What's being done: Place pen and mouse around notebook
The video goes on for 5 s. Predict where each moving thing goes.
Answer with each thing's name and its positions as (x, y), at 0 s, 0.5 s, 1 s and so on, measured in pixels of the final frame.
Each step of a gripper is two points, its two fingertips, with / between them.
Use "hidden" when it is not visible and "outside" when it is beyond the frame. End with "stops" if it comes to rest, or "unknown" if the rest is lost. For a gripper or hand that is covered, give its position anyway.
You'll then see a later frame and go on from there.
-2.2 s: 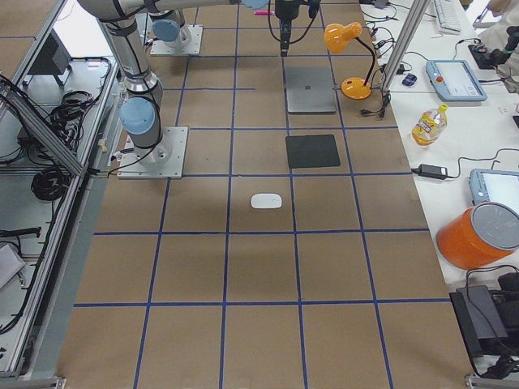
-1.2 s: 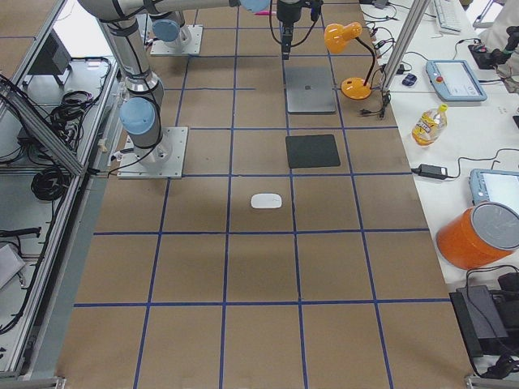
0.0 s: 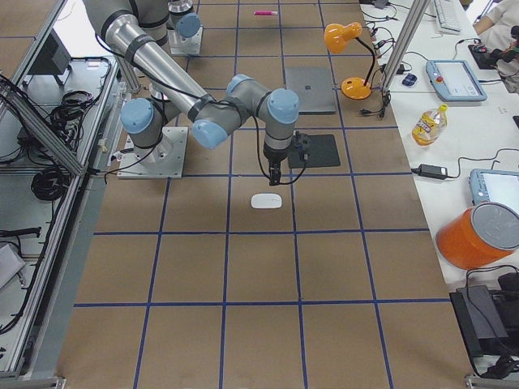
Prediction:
white computer mouse: (266, 201) (266, 201) (266, 202) (267, 202) (278, 194) (295, 177) (311, 151) stops
pink pen: (265, 13) (265, 13) (265, 13) (265, 13) (265, 13) (266, 12) (270, 8) (277, 9) (279, 21) (280, 35) (278, 49)
left gripper: outside outside outside (265, 11)/(265, 15) (265, 11)/(265, 15) (266, 10)/(266, 14) (270, 7)/(270, 11) (276, 8)/(277, 12) (278, 20)/(280, 24) (279, 34)/(282, 38) (276, 47)/(280, 50)
right gripper: (274, 186)/(275, 177) (268, 207)/(268, 197) (267, 210)/(267, 199) (267, 211)/(267, 199) (279, 203)/(279, 190) (296, 186)/(296, 173) (312, 158)/(311, 147) (317, 151)/(316, 141) (317, 151)/(316, 141) (316, 150)/(316, 140) (307, 121)/(307, 112)

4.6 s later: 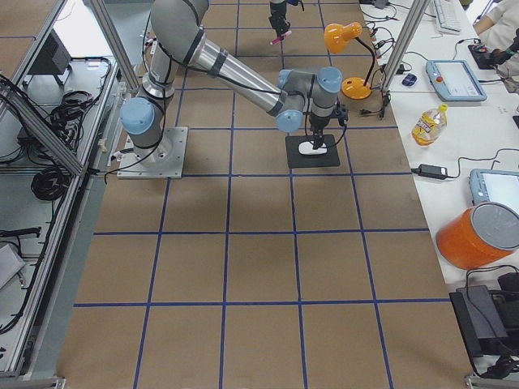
pink pen: (281, 37) (277, 50) (274, 63) (270, 76) (270, 80) (269, 84) stops
left gripper: (279, 36)/(282, 40) (275, 49)/(279, 52) (271, 62)/(276, 64) (268, 76)/(273, 76) (266, 77)/(275, 79) (263, 79)/(277, 80) (261, 80)/(280, 82) (266, 61)/(284, 63) (272, 41)/(289, 42) outside outside
right gripper: (316, 150)/(316, 139) (306, 117)/(306, 108) (295, 83)/(295, 77) (285, 50)/(285, 45) (288, 49)/(288, 45) (292, 50)/(292, 45) (296, 51)/(296, 46) (293, 52)/(293, 47) (290, 52)/(290, 48) stops

